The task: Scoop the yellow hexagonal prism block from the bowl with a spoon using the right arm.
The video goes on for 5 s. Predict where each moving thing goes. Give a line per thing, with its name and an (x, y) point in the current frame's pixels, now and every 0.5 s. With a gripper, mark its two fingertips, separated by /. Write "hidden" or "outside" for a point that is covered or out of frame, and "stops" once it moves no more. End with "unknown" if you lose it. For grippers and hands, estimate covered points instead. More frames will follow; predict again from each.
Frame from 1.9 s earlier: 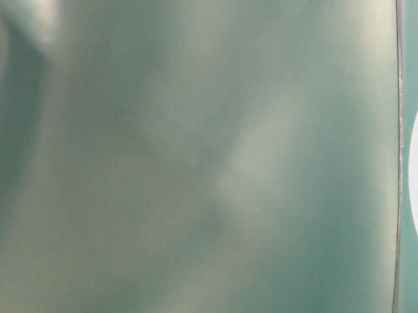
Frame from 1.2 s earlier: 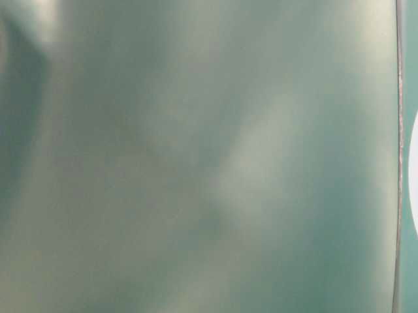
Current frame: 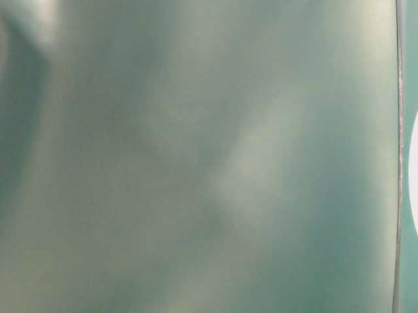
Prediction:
red plastic spoon: hidden hidden hidden hidden hidden hidden hidden hidden hidden (373, 41) (381, 65)
black robot gripper: outside outside outside outside outside outside outside outside outside (353, 13)/(348, 17) (364, 48)/(360, 54)

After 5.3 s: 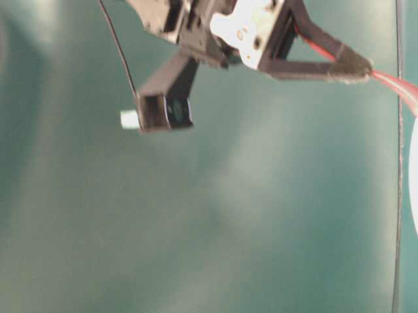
red plastic spoon: (387, 80) (397, 98) (405, 98) (413, 97) hidden (410, 149) (409, 169) (408, 169) (354, 186) (216, 171) (169, 154)
yellow hexagonal prism block: hidden hidden hidden hidden hidden hidden hidden hidden (329, 259) (217, 211) (166, 183)
black robot gripper: (371, 70)/(367, 76) (382, 90)/(380, 95) (400, 96)/(399, 100) (417, 102)/(417, 105) (417, 124)/(417, 127) (417, 153)/(417, 155) (416, 170)/(415, 172) (412, 170)/(411, 172) (349, 174)/(353, 174) (208, 149)/(218, 145) (162, 130)/(172, 127)

